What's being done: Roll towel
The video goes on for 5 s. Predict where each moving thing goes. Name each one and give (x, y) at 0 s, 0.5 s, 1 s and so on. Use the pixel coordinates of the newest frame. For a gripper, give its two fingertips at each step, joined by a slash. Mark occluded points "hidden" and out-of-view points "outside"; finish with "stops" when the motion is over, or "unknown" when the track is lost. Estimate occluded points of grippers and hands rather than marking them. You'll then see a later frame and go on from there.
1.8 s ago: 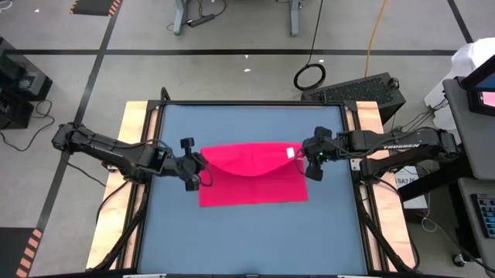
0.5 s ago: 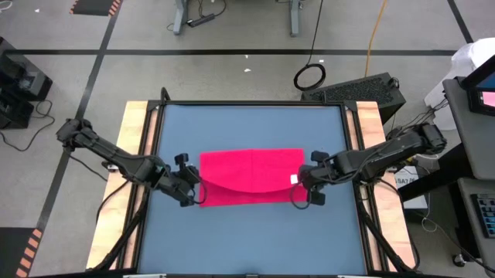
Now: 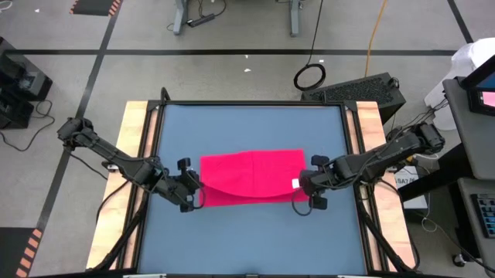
robot's left gripper: (205, 185)/(205, 185) (203, 186)/(203, 186) (202, 187)/(202, 187) (202, 191)/(202, 191) (201, 193)/(201, 193) (199, 197)/(199, 197) (199, 198)/(199, 198) (199, 201)/(199, 205) (204, 203)/(204, 209) (204, 202)/(205, 208) (200, 204)/(201, 204)

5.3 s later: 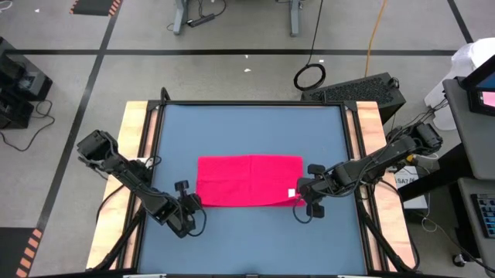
robot's left gripper: (198, 203)/(198, 203) (197, 203)/(197, 203) (197, 203)/(197, 203) (196, 203)/(196, 204) (191, 199)/(193, 211) (221, 196)/(221, 200) (213, 198)/(213, 199) (223, 177)/(224, 177) (211, 172)/(211, 172) (217, 167)/(217, 168) (205, 170)/(205, 171)
robot's right gripper: (304, 195)/(304, 195) (305, 198)/(305, 198) (308, 204)/(308, 199) (298, 204)/(297, 199) (291, 207)/(291, 203) (273, 195)/(273, 195) (273, 194)/(273, 193) (271, 164)/(271, 164) (277, 164)/(277, 164) (276, 164)/(276, 164) (276, 171)/(276, 171)

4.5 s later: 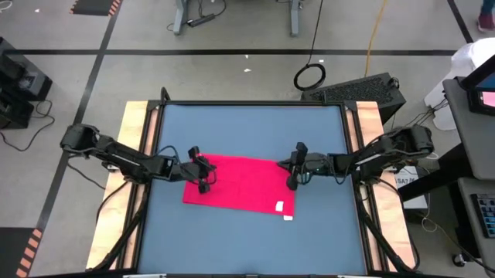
robot's left gripper: (217, 167)/(217, 168) (205, 170)/(205, 171) (216, 157)/(216, 157) (227, 148)/(227, 148) (235, 183)/(235, 183) (245, 191)/(245, 199) (256, 199)/(256, 207) (260, 201)/(259, 209) (260, 202)/(259, 210) (277, 207)/(275, 222) (279, 202)/(280, 217)
robot's right gripper: (276, 164)/(276, 164) (276, 171)/(276, 171) (264, 169)/(264, 169) (282, 174)/(282, 174) (279, 190)/(279, 190) (292, 221)/(292, 217) (288, 224)/(288, 214) (286, 219)/(286, 214) (286, 213)/(286, 213) (284, 208)/(284, 208) (285, 208)/(285, 208)

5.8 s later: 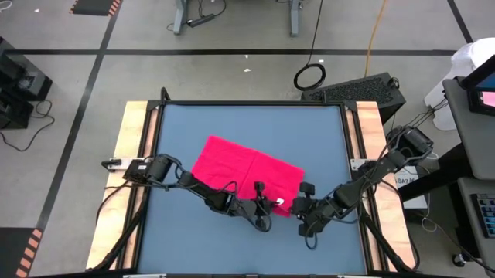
robot's left gripper: (279, 204)/(279, 204) (279, 203)/(279, 203) (279, 203)/(279, 203) (279, 205)/(279, 205) (279, 209)/(279, 218) (277, 212)/(276, 222) (279, 211)/(278, 221) (279, 207)/(278, 217) (280, 210)/(280, 210) stops
robot's right gripper: (289, 213)/(289, 211) (293, 223)/(293, 217) (288, 220)/(288, 214) (287, 216)/(287, 216) (287, 216)/(287, 216) (287, 216)/(287, 216) (285, 214)/(285, 214) (285, 214)/(285, 214) (284, 216)/(285, 216) (292, 219)/(291, 211) (285, 217)/(285, 209)

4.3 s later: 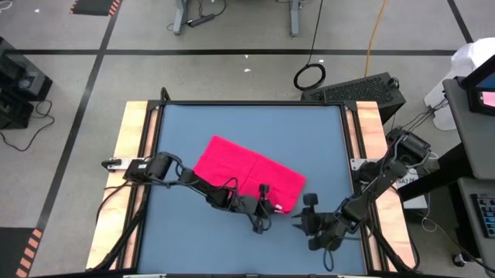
pink towel: (250, 177) (250, 177) (250, 178) (251, 178) (254, 175) (258, 174) (259, 173) (259, 173) (260, 174) (262, 179) (261, 191)
robot's left gripper: (281, 211)/(281, 211) (281, 213)/(281, 213) (281, 212)/(281, 212) (281, 211)/(281, 213) (250, 200)/(249, 207) (216, 185)/(216, 192) (204, 182)/(203, 190) (208, 183)/(205, 190) (210, 185)/(207, 189) (209, 186)/(209, 186) (204, 201)/(204, 201)
robot's right gripper: (293, 225)/(292, 218) (289, 216)/(288, 207) (283, 215)/(283, 211) (283, 212)/(283, 212) (293, 202)/(293, 202) (301, 192)/(301, 192) (303, 186)/(303, 186) (304, 184)/(304, 184) (304, 185)/(304, 185) (305, 190)/(305, 190) (306, 211)/(306, 211)

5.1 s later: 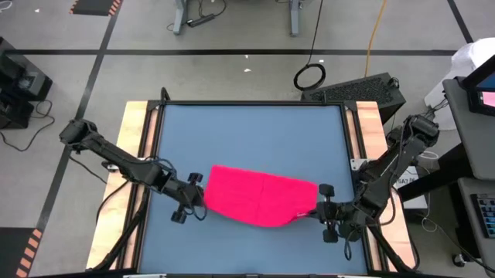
pink towel: (261, 195) (261, 202) (261, 192) (264, 206) stops
robot's left gripper: (202, 206)/(202, 206) (204, 202)/(204, 202) (208, 187)/(208, 187) (205, 219)/(205, 219) (209, 193)/(209, 193) stops
robot's right gripper: (306, 215)/(306, 215) (308, 221)/(308, 221) (313, 211)/(313, 211) (313, 236)/(313, 236) (317, 215)/(317, 215) (316, 212)/(316, 212) (317, 209)/(317, 209) (323, 214)/(325, 206) (322, 210)/(324, 203) (317, 209)/(319, 204) (316, 209)/(316, 209)

